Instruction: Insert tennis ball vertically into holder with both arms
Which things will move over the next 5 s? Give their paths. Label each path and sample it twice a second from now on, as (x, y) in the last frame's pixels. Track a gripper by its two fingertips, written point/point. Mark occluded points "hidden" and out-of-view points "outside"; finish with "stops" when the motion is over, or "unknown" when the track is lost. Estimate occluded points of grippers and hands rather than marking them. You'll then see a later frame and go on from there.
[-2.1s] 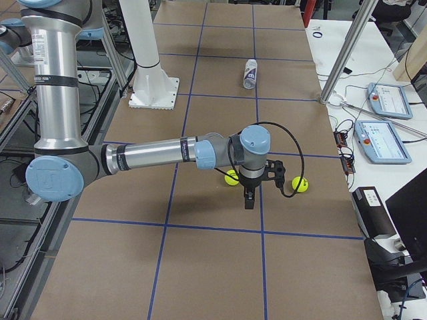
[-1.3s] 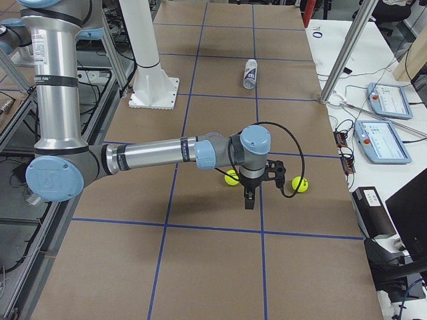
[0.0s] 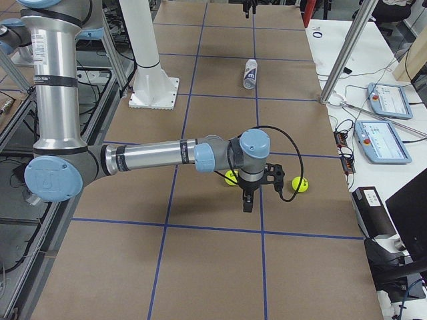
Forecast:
robot's left gripper: (256, 18)/(249, 22) (260, 25)/(252, 28) (259, 45)/(247, 46) (261, 61)/(247, 62) (262, 72)/(247, 73) (259, 79)/(245, 79) (258, 82)/(244, 82) (258, 83)/(243, 83) (256, 85)/(242, 86) stops

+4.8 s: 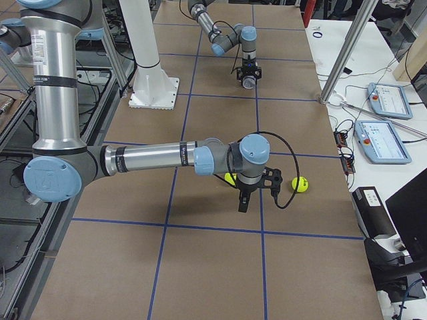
clear tennis ball can: (250, 74) (250, 73) (251, 71) (251, 68) (247, 69) (243, 69) (239, 71) (241, 73) (240, 76) (237, 78) (234, 79)
robot's left gripper: (256, 86)/(243, 87) (257, 85)/(245, 85) (260, 77)/(248, 79) (260, 72)/(248, 75) (258, 68)/(246, 69) (257, 60)/(244, 59) (250, 59)/(237, 58) (251, 62)/(239, 61) (251, 64)/(239, 64) (247, 68)/(235, 67) (245, 70)/(233, 69)
robot's right gripper: (245, 187)/(243, 209) (246, 187)/(243, 208) (246, 186)/(243, 207) (246, 185)/(243, 206) (246, 184)/(244, 206) (248, 182)/(246, 204) (248, 180)/(246, 202) (247, 180)/(246, 201) stops

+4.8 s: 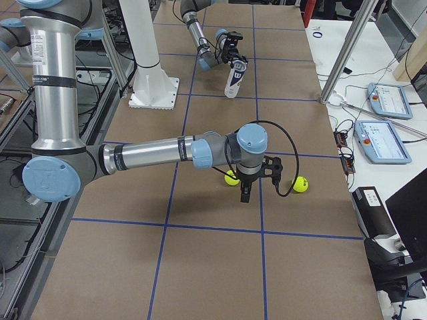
clear tennis ball can: (235, 79) (233, 80) (231, 81) (229, 82) stops
robot's left gripper: (246, 69)/(234, 68) (244, 70)/(232, 69) (244, 70)/(231, 68) (244, 69)/(230, 67) (243, 67)/(229, 65) (242, 65)/(228, 63) (242, 64)/(227, 62) (242, 63)/(227, 62) (241, 63)/(226, 63) (237, 66)/(221, 65) (235, 66)/(220, 66)

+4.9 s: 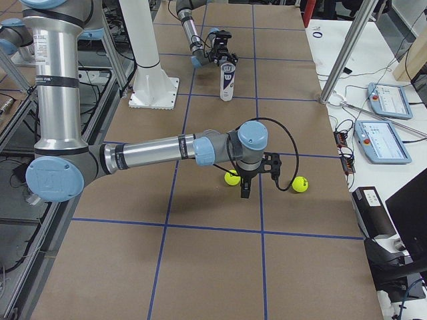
yellow tennis ball: (232, 177) (232, 177) (232, 177) (233, 176) (234, 173) (235, 171) (237, 141) (239, 109) (240, 81) (237, 70) (233, 60)
robot's right gripper: (245, 173)/(244, 194) (240, 167)/(242, 187) (235, 165)/(239, 182) (230, 169)/(234, 186) (229, 171)/(233, 186) (232, 168)/(235, 179) (243, 132)/(245, 143) (244, 94)/(244, 104) (237, 73)/(236, 83) (233, 60)/(231, 69) (232, 56)/(231, 65)

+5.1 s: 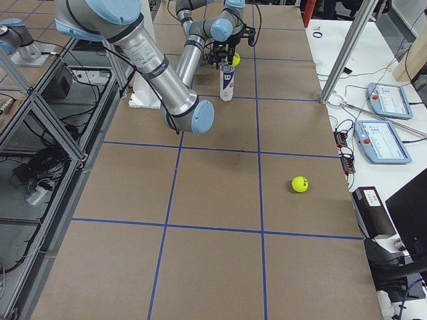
yellow tennis ball: (233, 59) (232, 60) (231, 60) (230, 65) (227, 84) (225, 94) stops
yellow tennis ball: (300, 184) (300, 184) (300, 184) (300, 184) (300, 184) (300, 184) (300, 184) (300, 184) (300, 184) (300, 184) (297, 173)
robot's right gripper: (232, 56)/(231, 65) (231, 57)/(230, 66) (230, 58)/(229, 66) (229, 58)/(227, 67) (227, 57)/(225, 69) (238, 72)/(237, 84) (263, 112)/(265, 126) (290, 151)/(293, 165) (296, 171)/(299, 186) (296, 176)/(300, 191) (296, 178)/(299, 191)

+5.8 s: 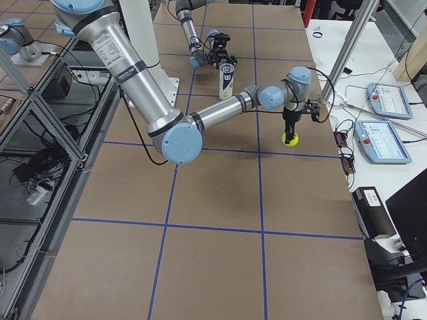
yellow tennis ball: (290, 139) (269, 115) (248, 91) (227, 67) (226, 64) (226, 70) (227, 78) (227, 84) (227, 84) hidden hidden
robot's left gripper: (235, 69)/(219, 69) (235, 69)/(219, 69) (235, 69)/(219, 69) (235, 69)/(219, 69) (235, 69)/(219, 69) (235, 69)/(219, 69) (234, 69)/(219, 70) (234, 69)/(219, 69) (235, 66)/(220, 67) (240, 56)/(226, 57) (254, 51)/(242, 52)
robot's right gripper: (281, 127)/(281, 136) (248, 90)/(245, 99) (230, 72)/(226, 81) (223, 63)/(220, 72) (225, 59)/(221, 68) (227, 57)/(224, 66) (228, 57)/(225, 67) (230, 56)/(225, 69) (239, 74)/(235, 88) (248, 99)/(246, 114) (262, 125)/(264, 141)

